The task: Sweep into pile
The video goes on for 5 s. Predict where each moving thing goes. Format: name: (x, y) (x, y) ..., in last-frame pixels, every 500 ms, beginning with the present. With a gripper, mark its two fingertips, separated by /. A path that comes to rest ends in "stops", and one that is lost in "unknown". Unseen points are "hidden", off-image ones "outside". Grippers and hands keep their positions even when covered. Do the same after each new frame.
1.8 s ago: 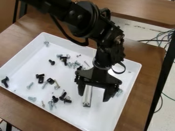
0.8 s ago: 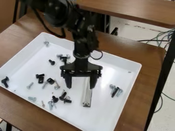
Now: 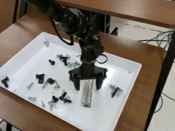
aluminum extrusion bar: (88, 92) (88, 92) (87, 98) (87, 111) (91, 113) (100, 113) (108, 106) (106, 88) (90, 74) (72, 71) (60, 72)
black round-head screw: (52, 62) (52, 62) (52, 62) (52, 62) (52, 62) (52, 62) (52, 62) (52, 62) (52, 62) (46, 65) (35, 70)
black socket-head bolt: (40, 76) (40, 76) (40, 76) (40, 76) (40, 76) (40, 76) (40, 76) (40, 76) (40, 76) (38, 78) (35, 80)
black T-nut: (41, 80) (41, 80) (41, 80) (41, 80) (41, 80) (41, 80) (41, 80) (41, 80) (41, 80) (40, 83) (38, 87)
black round-head screw: hidden hidden hidden (80, 69) (80, 69) (80, 69) (80, 69) (80, 69) (75, 69) (62, 70) (49, 73)
silver bolt: (119, 92) (119, 92) (119, 92) (119, 92) (119, 92) hidden hidden hidden (125, 71) stops
cluster of silver screws and nuts: (74, 65) (74, 65) (74, 65) (74, 65) (74, 65) (74, 65) (74, 65) (74, 65) (72, 64) (63, 64) (50, 65)
robot gripper: (78, 90)/(98, 90) (80, 90)/(94, 90) (82, 95)/(93, 97) (83, 105)/(94, 111) (89, 106)/(98, 115) (100, 106)/(108, 116) (106, 100)/(116, 107) (102, 84)/(112, 88) (86, 71)/(96, 73) (68, 67)/(78, 70) (55, 69)/(65, 72)

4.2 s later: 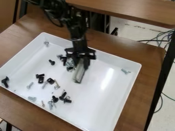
aluminum extrusion bar: (80, 70) (67, 71) (54, 72) (42, 74) (65, 89) (92, 108) (88, 111) (67, 95) (37, 77) (23, 69) (28, 72)
black round-head screw: (52, 62) (41, 67) (31, 72) (21, 77) (20, 81) (22, 83) (22, 83) (22, 83) (17, 82) (8, 78) (8, 78)
black socket-head bolt: (40, 76) (37, 79) (34, 82) (30, 84) (30, 85) (30, 85) (30, 85) (30, 85) (23, 84) (11, 81) (11, 81)
black T-nut: (41, 80) (39, 84) (37, 88) (35, 92) (35, 93) (35, 93) (35, 93) (35, 93) (28, 91) (22, 90) (22, 90)
black T-nut: (51, 81) (51, 81) (51, 81) (51, 81) (51, 81) (51, 81) (51, 81) (51, 81) (41, 72) hidden hidden
black round-head screw: (55, 99) (55, 99) (55, 99) (55, 99) (55, 99) (55, 99) (55, 99) (49, 98) (30, 93) (27, 91) (27, 91)
black flanged bolt: (63, 96) (63, 96) (63, 96) (63, 96) (63, 96) (63, 96) (63, 96) (56, 91) (30, 75) (15, 68) (17, 69)
black round-head screw: (68, 101) (68, 101) (68, 101) (68, 101) (68, 101) (68, 101) (68, 101) (56, 96) hidden hidden (20, 75)
black round-head screw: (70, 68) (57, 71) (44, 74) (31, 77) (30, 78) (30, 77) (30, 77) (30, 77) (24, 75) (11, 70) (11, 71)
black screw: (63, 58) hidden hidden hidden hidden (30, 58) (30, 58) (30, 58) (30, 58) hidden hidden
black screw: (64, 62) hidden hidden hidden hidden (34, 61) (34, 61) (34, 61) (34, 61) hidden hidden
silver bolt: (30, 86) (30, 86) (30, 87) (30, 88) (30, 88) (30, 88) (30, 88) (30, 88) (25, 87) (17, 86) (17, 86)
silver bolt: (45, 85) (45, 85) (45, 85) (45, 85) (45, 85) (45, 85) (45, 85) (45, 85) (26, 78) (8, 75) (10, 75)
cluster of silver screws and nuts: (70, 64) (58, 65) (45, 65) (33, 66) (30, 66) (31, 66) (31, 66) (31, 66) (26, 65) (19, 64) (20, 65)
robot gripper: (76, 66)/(86, 69) (63, 68)/(73, 71) (50, 70)/(60, 72) (37, 72)/(47, 74) (60, 86)/(72, 89) (87, 103)/(99, 107) (85, 104)/(96, 110) (66, 89)/(75, 96) (37, 72)/(45, 78) (23, 65)/(31, 71) (26, 67)/(35, 73)

